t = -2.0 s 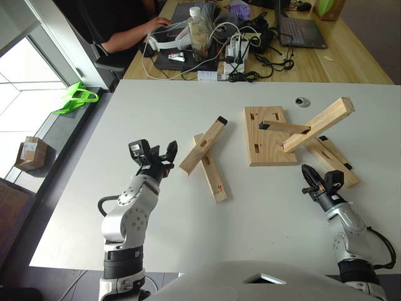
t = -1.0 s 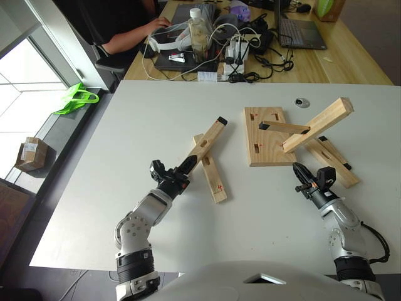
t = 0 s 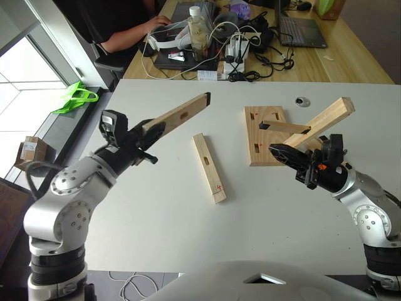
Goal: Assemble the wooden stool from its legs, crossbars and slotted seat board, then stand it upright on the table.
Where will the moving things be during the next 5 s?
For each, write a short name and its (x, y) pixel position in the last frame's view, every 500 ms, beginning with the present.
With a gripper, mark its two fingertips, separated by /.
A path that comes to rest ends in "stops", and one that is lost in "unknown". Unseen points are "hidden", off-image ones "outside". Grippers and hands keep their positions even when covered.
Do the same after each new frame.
wooden leg with black-taped tip: (176, 117) (195, 124) (183, 91) (193, 103) (215, 128) (221, 137) (221, 135) (221, 139) (231, 172) (246, 180) (241, 175)
left gripper: (165, 122)/(157, 119) (178, 132)/(170, 119) (177, 60)/(160, 30) (198, 67)/(186, 45) (243, 103)/(238, 78) (251, 115)/(247, 92) (252, 111)/(248, 87) (244, 115)/(239, 95) (239, 144)/(234, 133) (249, 144)/(244, 136) (232, 129)/(228, 127)
right gripper: (269, 148)/(271, 145) (254, 61)/(258, 56) (228, 86)/(232, 82) (235, 92)/(240, 83) (231, 156)/(237, 134) (230, 172)/(241, 149) (229, 171)/(241, 147) (228, 169)/(240, 149) (239, 193)/(247, 176) (253, 199)/(258, 184) (257, 172)/(262, 166)

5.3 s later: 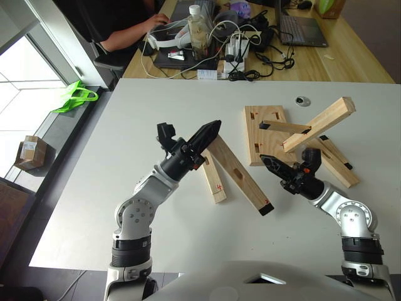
wooden leg with black-taped tip: (237, 172) (226, 166) (227, 165) (229, 167) (232, 169) (236, 172) (243, 177) (252, 191) (252, 191) (254, 180) (248, 144)
left gripper: (221, 121)/(217, 122) (203, 124)/(200, 127) (202, 126)/(197, 128) (206, 129)/(201, 130) (210, 132)/(205, 132) (216, 134)/(211, 133) (226, 133)/(221, 131) (216, 135)/(210, 133) (199, 132)/(191, 134) (200, 131)/(194, 134) (220, 154)/(216, 155)
right gripper: (259, 156)/(264, 156) (257, 156)/(262, 156) (259, 169)/(266, 164) (258, 163)/(264, 158) (256, 158)/(261, 153) (255, 159)/(258, 153) (254, 180)/(255, 171) (252, 179)/(259, 168) (243, 204)/(259, 193) (258, 193)/(269, 183) (251, 165)/(265, 154)

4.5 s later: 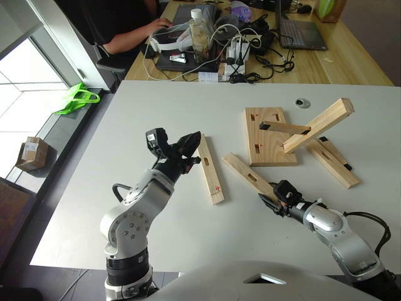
wooden leg with black-taped tip: (254, 180) (248, 144) (240, 141) (239, 145) (236, 159) (228, 154) (210, 139) (198, 119) (209, 127) (210, 132) (217, 126)
slotted wooden seat board: (269, 136) (269, 136) (269, 136) (269, 136) (269, 136) (269, 136) (269, 136) (264, 137) (259, 139) stops
plain wooden leg: (318, 125) (318, 125) (318, 125) (318, 125) (318, 125) (318, 125) (319, 124) (311, 128) (302, 133) (299, 133) (298, 133)
wooden crossbar with black ends: (285, 127) (285, 127) (285, 127) (285, 127) (285, 127) (285, 127) (286, 126) (277, 128) (267, 133) (264, 133) (263, 133)
left gripper: (200, 131)/(194, 134) (220, 154)/(216, 155) (229, 144)/(225, 146) (230, 133)/(226, 136) (234, 138)/(229, 143) (226, 134)/(221, 140) (204, 122)/(200, 129) (192, 102)/(184, 110) (205, 110)/(195, 118) (206, 115)/(197, 123) (217, 109)/(205, 115)
right gripper: (258, 193)/(269, 183) (251, 165)/(265, 154) (244, 162)/(258, 152) (244, 167)/(257, 154) (245, 180)/(256, 164) (247, 182)/(257, 161) (262, 175)/(274, 153) (276, 163)/(292, 152) (266, 166)/(282, 158) (264, 166)/(280, 158) (263, 166)/(279, 158)

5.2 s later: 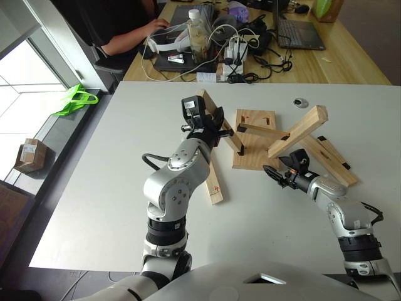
wooden leg with black-taped tip: (221, 124) (199, 122) (209, 123) (213, 124) (212, 123) (211, 121) (210, 116) (208, 115) (210, 115) (212, 116) (220, 115)
slotted wooden seat board: (256, 140) (236, 134) (242, 137) (244, 137) (243, 136) (241, 134) (243, 134) (244, 136) (244, 134) (244, 132) (246, 128)
plain wooden leg: (298, 132) (273, 122) (278, 128) (280, 130) (279, 129) (276, 127) (273, 129) (270, 131) (272, 130) (276, 126) (284, 119)
wooden crossbar with black ends: (263, 132) (240, 125) (244, 128) (246, 129) (245, 128) (244, 127) (241, 127) (238, 129) (240, 128) (243, 126) (251, 122)
left gripper: (221, 107)/(208, 112) (196, 104)/(185, 111) (209, 107)/(198, 113) (217, 111)/(204, 115) (218, 108)/(205, 113) (219, 102)/(205, 109) (217, 104)/(202, 107) (195, 72)/(177, 73) (172, 53)/(154, 56) (152, 43)/(134, 49) (144, 81)/(128, 88)
right gripper: (263, 166)/(279, 157) (263, 169)/(280, 161) (261, 169)/(278, 162) (260, 168)/(276, 160) (259, 166)/(275, 158) (258, 164)/(274, 156) (258, 164)/(274, 155) (258, 161)/(274, 153) (251, 163)/(267, 153) (243, 166)/(257, 154) (243, 146)/(258, 136)

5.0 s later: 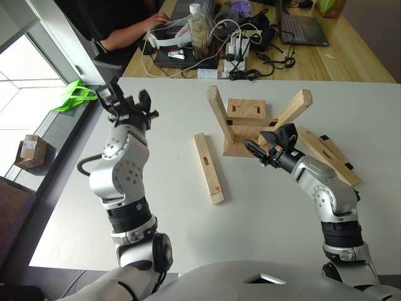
wooden leg with black-taped tip: (221, 115) (233, 116) (232, 113) (229, 105) (233, 104) (253, 108) (253, 107) (253, 108) (252, 111) (264, 120) (282, 135)
slotted wooden seat board: (246, 128) (253, 126) (253, 125) (253, 122) (257, 122) (266, 122) (266, 121) (266, 121) (262, 123) (258, 129) (252, 139)
plain wooden leg: (284, 118) (295, 112) (294, 111) (290, 111) (293, 110) (313, 107) (313, 106) (313, 106) (310, 107) (310, 107) (306, 102)
wooden crossbar with black ends: (252, 122) (263, 119) (262, 117) (258, 113) (261, 112) (280, 113) (280, 112) (280, 112) (278, 115) (284, 117) (292, 118)
left gripper: (145, 90)/(129, 97) (155, 108)/(140, 114) (156, 110)/(142, 116) (158, 108)/(145, 114) (158, 106)/(144, 112) (159, 103)/(144, 110) (159, 103)/(145, 110) (159, 103)/(144, 109) (158, 101)/(144, 108) (158, 100)/(143, 107) (169, 98)/(156, 102)
right gripper: (244, 141)/(260, 132) (248, 136)/(261, 122) outside (282, 0)/(307, 0) (251, 66)/(275, 67) (272, 71)/(297, 71) (269, 94)/(292, 92) (242, 95)/(267, 87) (236, 99)/(256, 87) (257, 112)/(274, 96) (278, 137)/(296, 114)

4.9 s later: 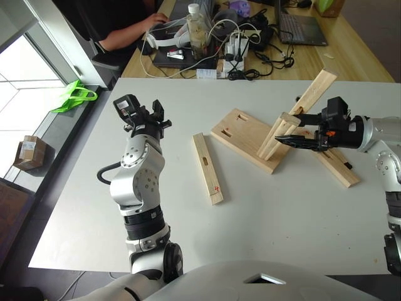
wooden leg with black-taped tip: (279, 136) (292, 129) (293, 129) (309, 108) (315, 100) (315, 100) (315, 100) (319, 101) (337, 104) (355, 107) (363, 108)
slotted wooden seat board: (252, 140) (254, 135) (254, 135) (263, 123) (266, 119) (266, 120) (266, 120) (268, 122) (279, 132) (289, 142) (293, 145)
plain wooden leg: (306, 104) (305, 92) (304, 92) (302, 75) (300, 69) (300, 70) (300, 70) (301, 71) (306, 76) (311, 81) (313, 83)
wooden crossbar with black ends: (291, 120) (296, 110) (296, 109) (301, 92) (302, 86) (302, 87) (302, 87) (304, 88) (316, 93) (329, 99) (333, 102)
wooden crossbar with black ends: (336, 153) (336, 153) (336, 152) (336, 151) hidden hidden hidden hidden hidden (350, 161) (350, 161)
left gripper: (157, 99)/(143, 106) (217, 93)/(207, 85) (217, 114)/(208, 112) (219, 120)/(212, 117) (223, 104)/(214, 100) (228, 94)/(217, 90) (232, 97)/(219, 94) (233, 99)/(220, 96) (226, 95)/(213, 93) (219, 91)/(205, 89) (213, 89)/(200, 87)
right gripper: (275, 139)/(292, 115) (291, 129)/(310, 107) (255, 190)/(259, 175) (272, 150)/(284, 140) (256, 132)/(267, 121) (245, 123)/(255, 110) (251, 108)/(263, 98) (259, 101)/(272, 92) (270, 123)/(282, 113) (281, 146)/(291, 134) (301, 138)/(315, 135)

